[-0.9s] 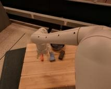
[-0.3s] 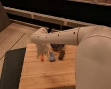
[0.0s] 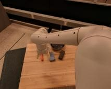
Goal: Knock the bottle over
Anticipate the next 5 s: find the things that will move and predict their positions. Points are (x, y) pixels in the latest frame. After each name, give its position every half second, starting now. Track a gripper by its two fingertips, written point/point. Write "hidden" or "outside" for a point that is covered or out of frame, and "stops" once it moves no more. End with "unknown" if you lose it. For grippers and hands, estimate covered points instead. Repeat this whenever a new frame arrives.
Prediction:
white bottle: (48, 41) (48, 41) (48, 41) hidden hidden hidden (48, 41) (48, 41) (48, 41) (47, 41) (45, 41)
robot's right gripper: (39, 59)/(50, 58) (39, 59)/(50, 58) (39, 59)/(50, 58) (41, 58)/(51, 57) (47, 54)/(57, 54) (47, 54)/(57, 54) (49, 53)/(58, 53) (49, 54)/(57, 52) (48, 51)/(56, 48) (48, 49)/(57, 47) (49, 46)/(57, 44)

